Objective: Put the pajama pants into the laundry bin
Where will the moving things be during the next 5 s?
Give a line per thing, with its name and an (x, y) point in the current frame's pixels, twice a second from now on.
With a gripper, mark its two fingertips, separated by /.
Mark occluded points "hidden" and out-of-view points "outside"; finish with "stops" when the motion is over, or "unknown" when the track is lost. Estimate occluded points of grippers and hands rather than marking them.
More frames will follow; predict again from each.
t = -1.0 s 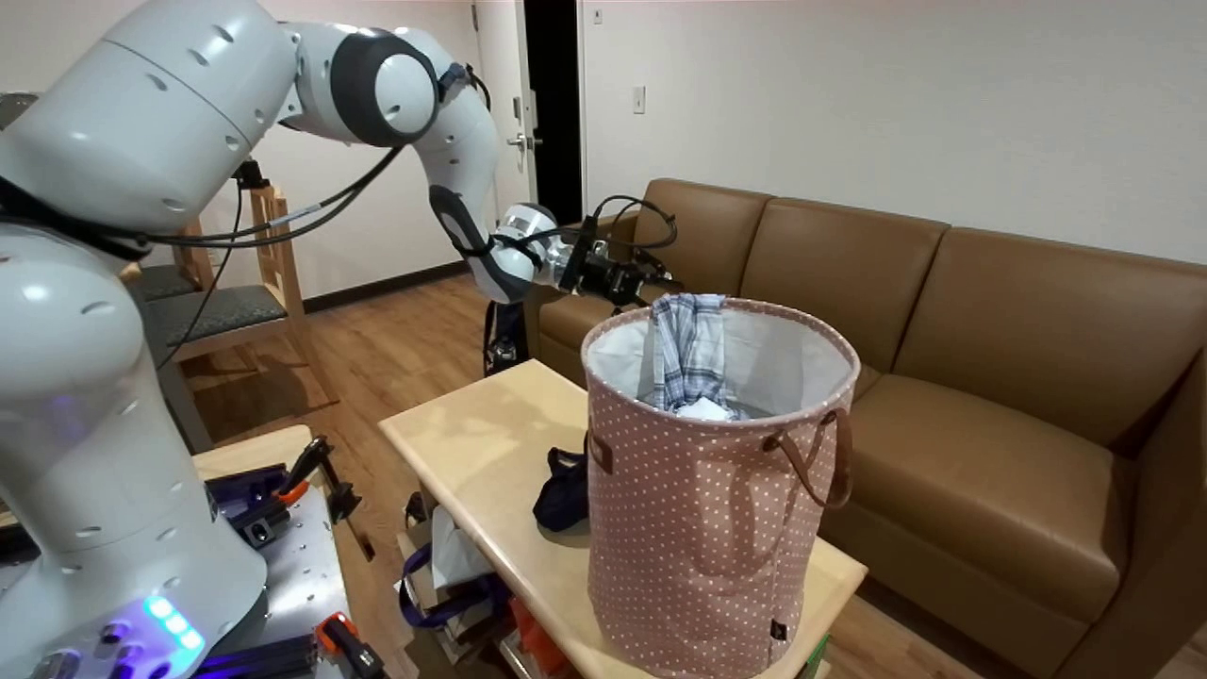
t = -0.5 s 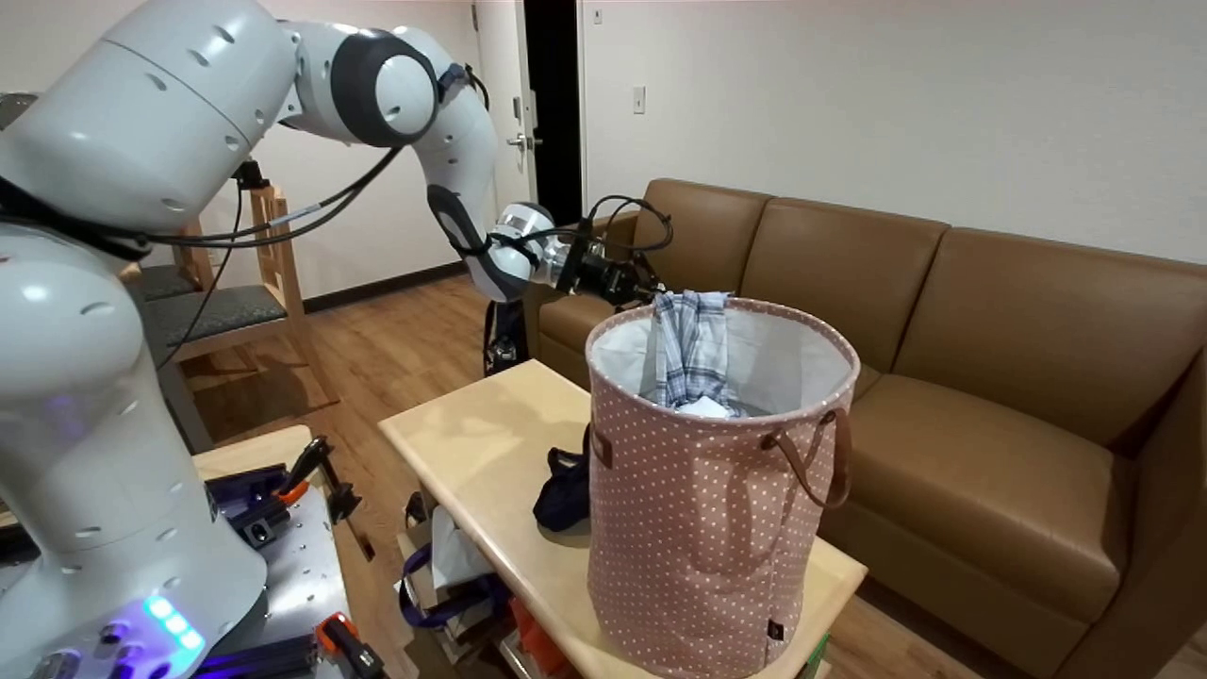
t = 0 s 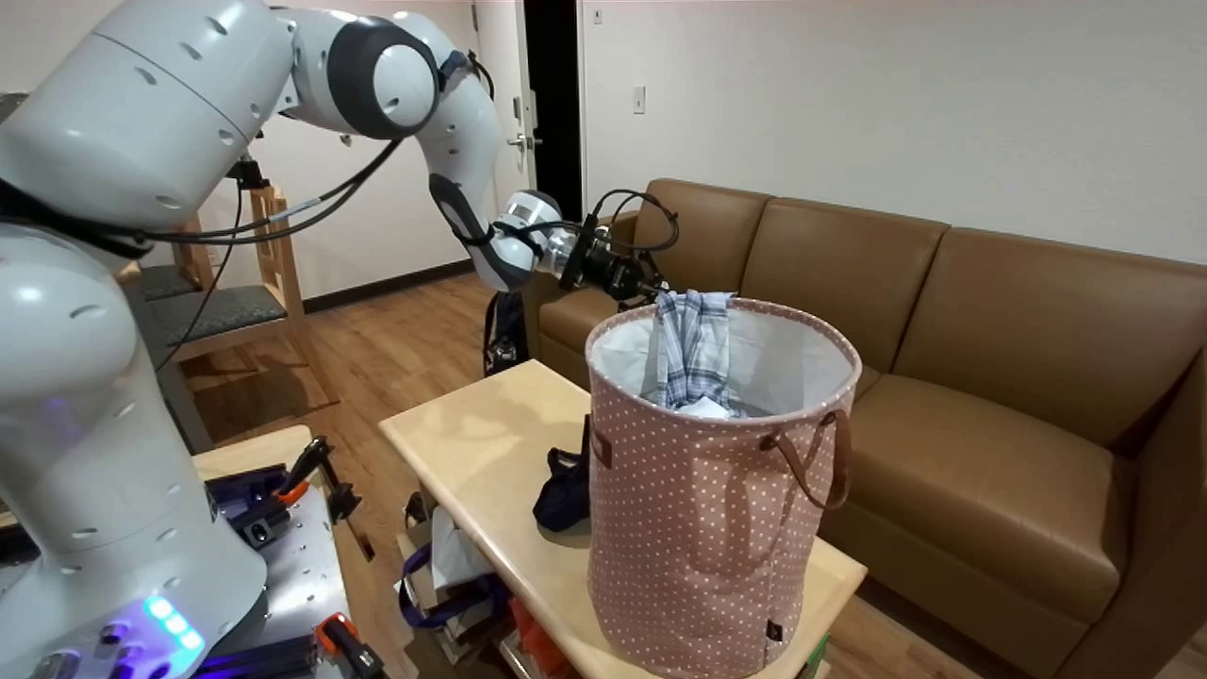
gripper: (680, 297)/(679, 298) (677, 294)/(676, 295) (676, 292)/(675, 293) (680, 286)/(676, 290) (679, 262)/(659, 277) (676, 266)/(666, 274) (652, 262)/(627, 284) (675, 267)/(646, 304) (700, 282)/(677, 315) (698, 296)/(689, 309) (687, 289)/(687, 290)

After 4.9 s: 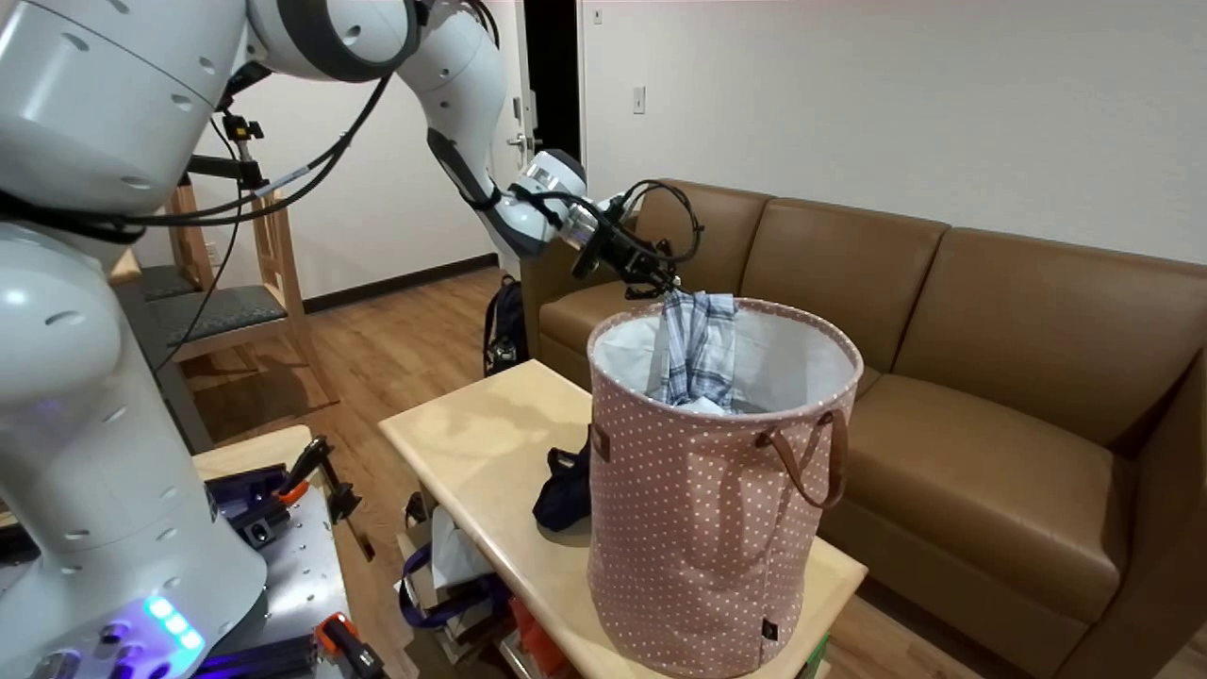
blue and white plaid pajama pants: (696, 351) (703, 335) (709, 337) (694, 350) (677, 359) (671, 372) (666, 392) hidden hidden hidden hidden
gripper: (689, 296)/(688, 297) (692, 262)/(691, 263) (714, 252)/(713, 253) (677, 299)/(677, 299) (643, 370)/(643, 370) (653, 367)/(652, 367) (657, 347)/(642, 343) (641, 300)/(604, 291) (612, 219)/(564, 215) (601, 226)/(552, 223) (592, 262)/(548, 252)

